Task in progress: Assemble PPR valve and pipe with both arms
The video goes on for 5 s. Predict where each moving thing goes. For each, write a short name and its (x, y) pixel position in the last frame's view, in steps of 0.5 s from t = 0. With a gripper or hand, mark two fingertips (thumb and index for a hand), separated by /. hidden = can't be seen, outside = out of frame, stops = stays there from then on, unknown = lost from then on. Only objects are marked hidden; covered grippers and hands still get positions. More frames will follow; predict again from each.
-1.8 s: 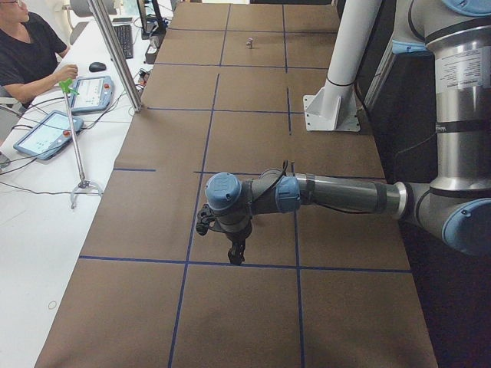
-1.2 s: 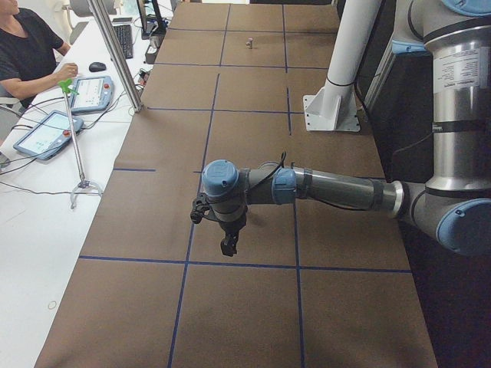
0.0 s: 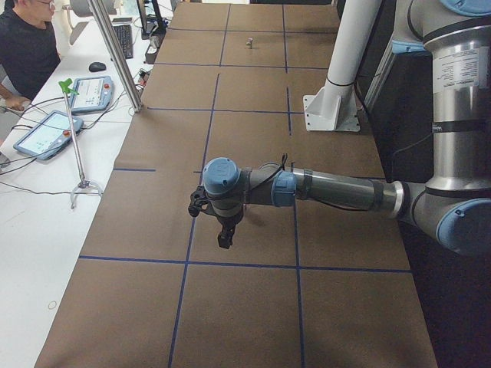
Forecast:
white PPR pipe with brass fitting: hidden hidden (239, 202) (239, 202) (239, 202) (239, 202) (234, 184) (225, 159) (240, 119) (244, 100) (244, 99)
hand on the left: (28, 100)/(26, 108) (25, 108)/(23, 114) (21, 116)/(21, 120) (19, 119)/(18, 124) (17, 123)/(15, 128) stops
robot's left gripper: (231, 237)/(238, 212) (234, 213)/(237, 190) (236, 198)/(236, 179) (237, 200)/(237, 181) (239, 204)/(239, 186) (239, 203)/(239, 191) (236, 197)/(236, 190) (225, 163)/(226, 156) (240, 114)/(241, 109) (242, 96)/(243, 91) (245, 97)/(245, 93)

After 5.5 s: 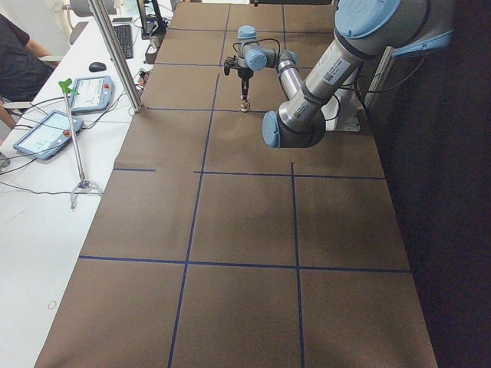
robot's left gripper: (245, 100)/(245, 95) (245, 101)/(246, 97) (245, 101)/(246, 89) (247, 94)/(247, 81) (249, 95)/(248, 81) (249, 93)/(248, 79) (249, 93)/(248, 78) (249, 92)/(248, 78) (250, 92)/(249, 77) (254, 100)/(253, 85) (255, 107)/(253, 92)
robot's right gripper: (256, 8)/(252, 4) (256, 8)/(252, 4) (256, 9)/(252, 5) (254, 27)/(252, 22) (253, 40)/(251, 34) (252, 44)/(251, 37) (251, 47)/(249, 40) (251, 46)/(250, 44) (250, 45)/(250, 43) (244, 55)/(245, 54) (244, 73)/(247, 71)

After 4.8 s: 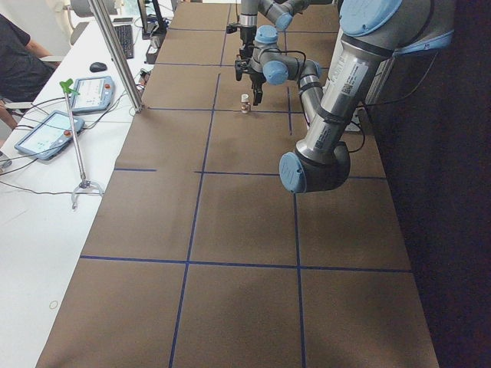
robot's left gripper: (254, 105)/(253, 90) (255, 111)/(253, 97) (256, 117)/(254, 103) (256, 118)/(254, 103) (256, 118)/(254, 103) (256, 117)/(254, 103) (256, 117)/(254, 102) (254, 125)/(254, 111) (243, 147)/(248, 133) (228, 177)/(238, 160) (223, 221)/(237, 200)
robot's right gripper: (244, 67)/(246, 66) (243, 85)/(246, 83) (242, 92)/(245, 90) (240, 92)/(243, 90) (241, 92)/(243, 90) (240, 93)/(244, 90) (238, 90)/(246, 85) (243, 63)/(250, 58) (242, 37)/(246, 31) (243, 16)/(243, 9) (249, 3)/outside

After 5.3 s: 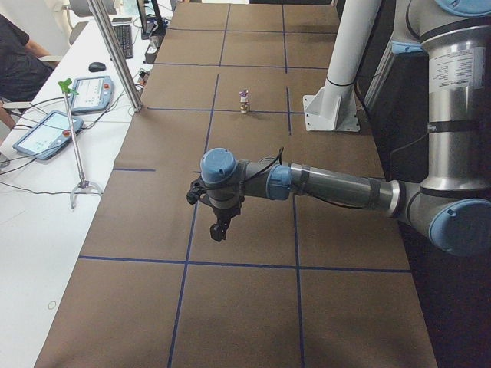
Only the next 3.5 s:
robot's left gripper: (225, 242)/(238, 218) (230, 252)/(239, 226) (235, 255)/(242, 229) (237, 263)/(242, 235) (236, 265)/(241, 237) (235, 266)/(241, 238) (236, 267)/(241, 239) (239, 269)/(243, 241)

